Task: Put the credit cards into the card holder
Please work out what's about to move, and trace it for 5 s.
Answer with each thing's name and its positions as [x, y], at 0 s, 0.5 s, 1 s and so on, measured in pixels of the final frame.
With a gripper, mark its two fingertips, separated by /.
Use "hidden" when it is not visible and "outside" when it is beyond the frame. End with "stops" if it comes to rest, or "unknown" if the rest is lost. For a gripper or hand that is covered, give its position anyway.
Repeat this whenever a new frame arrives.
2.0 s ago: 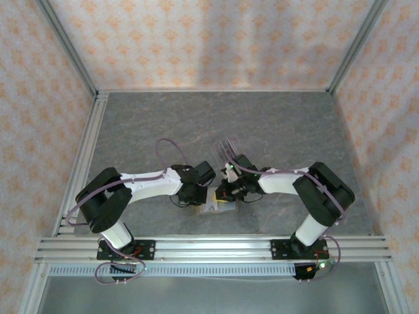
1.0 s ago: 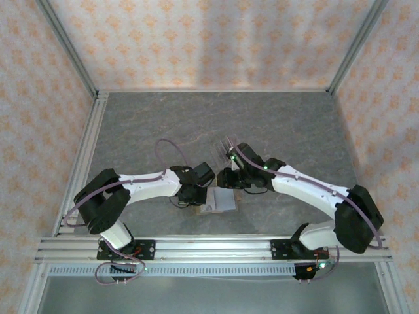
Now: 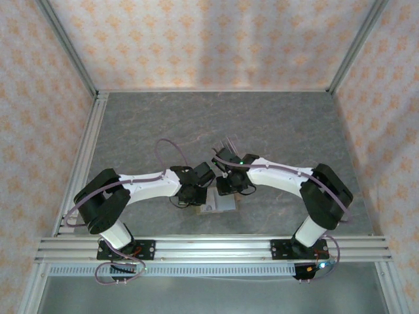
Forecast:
tan card holder with clear sleeves: [217, 200] [217, 200] [217, 200] [217, 198] [212, 199] [208, 199] [204, 200] [202, 200] stops
white credit card: [208, 201] [208, 201] [208, 201] [207, 201] [204, 202] [200, 204] [197, 205] [194, 205] stops
robot's left gripper: [198, 202]/[198, 202] [197, 202]/[198, 202] [197, 202]/[197, 202] [197, 202]/[197, 202] [196, 203]/[196, 203] [194, 201]/[194, 201] [184, 196]/[184, 196] [174, 198]/[179, 196] [165, 196]/[174, 193] [166, 198]/[177, 194] [173, 201]/[185, 197]
robot's right gripper: [222, 191]/[229, 189] [224, 194]/[230, 192] [226, 191]/[226, 191] [225, 187]/[225, 187] [212, 191]/[213, 190] [201, 193]/[206, 193] [194, 197]/[200, 197] [188, 199]/[196, 199] [180, 191]/[187, 191] [195, 179]/[198, 179] [215, 177]/[225, 175]

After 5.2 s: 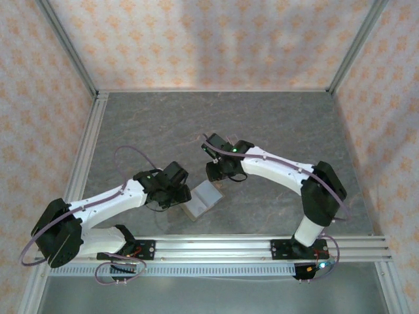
tan card holder with clear sleeves: [201, 200] [201, 200] [206, 198] [211, 195] stops
white credit card: [194, 205] [194, 205] [198, 201] [203, 197] [206, 195] stops
robot's left gripper: [174, 201]/[186, 197] [174, 199]/[187, 195] [175, 199]/[188, 194] [190, 196]/[203, 193] [195, 190]/[209, 187] [186, 193]/[199, 190] stops
robot's right gripper: [213, 175]/[222, 172] [216, 185]/[224, 182] [221, 185]/[221, 185] [241, 192]/[241, 192] [241, 173]/[246, 173] [228, 156]/[232, 156] [221, 147]/[226, 146] [223, 151]/[228, 150] stops

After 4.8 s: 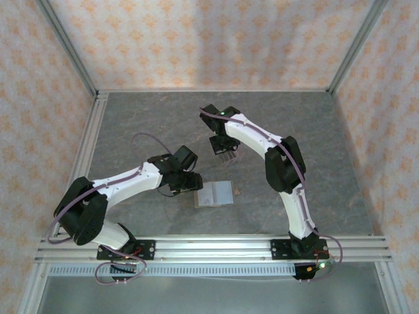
black credit card: [225, 150] [225, 145] [225, 164] [222, 177] [218, 182] [216, 184] [217, 185] [217, 186] [217, 186] stops
robot's right gripper: [226, 150]/[226, 150] [226, 145]/[226, 145] [231, 158]/[231, 158] [224, 181]/[224, 181] [221, 184]/[221, 184] [220, 186]/[220, 186] [220, 187]/[220, 187] [220, 187]/[220, 187] stops

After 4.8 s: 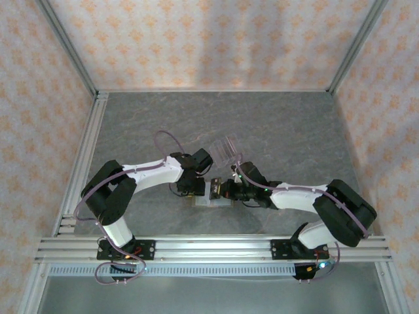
black credit card: [215, 188] [214, 188] [213, 187] [211, 186] [211, 190] [211, 194] [207, 195] [203, 196] stops
robot's left gripper: [192, 194]/[200, 194] [192, 194]/[199, 194] [191, 195]/[198, 195] [192, 195]/[199, 195] [193, 195]/[199, 195] [193, 196]/[199, 196] [193, 198]/[199, 197] [191, 198]/[197, 198] [188, 194]/[194, 194] [185, 199]/[186, 198] [182, 202]/[183, 202]
robot's right gripper: [219, 191]/[219, 191] [219, 190]/[219, 190] [216, 188]/[216, 188] [216, 188]/[216, 188] [219, 195]/[219, 195] [217, 197]/[217, 197] [213, 198]/[213, 198] [208, 198]/[208, 198] stops

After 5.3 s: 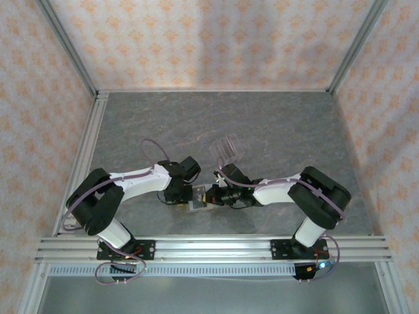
robot's right gripper: [205, 199]/[205, 199] [203, 200]/[203, 200] [202, 200]/[202, 200] [208, 190]/[213, 191] [212, 186]/[219, 185] [212, 189]/[218, 188] [211, 191]/[217, 190] [215, 189]/[215, 189] [216, 188]/[216, 188] [210, 193]/[210, 193] [202, 196]/[204, 196]

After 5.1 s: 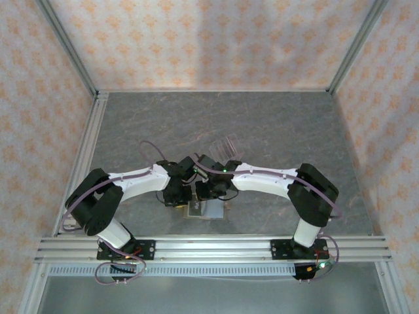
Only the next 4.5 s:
robot's left gripper: [183, 204]/[183, 204] [182, 204]/[183, 204] [176, 197]/[177, 197] [175, 193]/[181, 192] [183, 197]/[192, 196] [184, 196]/[193, 195] [184, 196]/[193, 194] [180, 196]/[190, 194] [177, 206]/[188, 203] [181, 202]/[191, 200]
robot's right gripper: [200, 196]/[203, 196] [194, 192]/[198, 192] [186, 186]/[190, 186] [201, 195]/[203, 195] [212, 217]/[215, 217] [214, 223]/[218, 222] [212, 205]/[216, 205] [222, 173]/[229, 174] [233, 157]/[241, 158] [233, 148]/[240, 148]

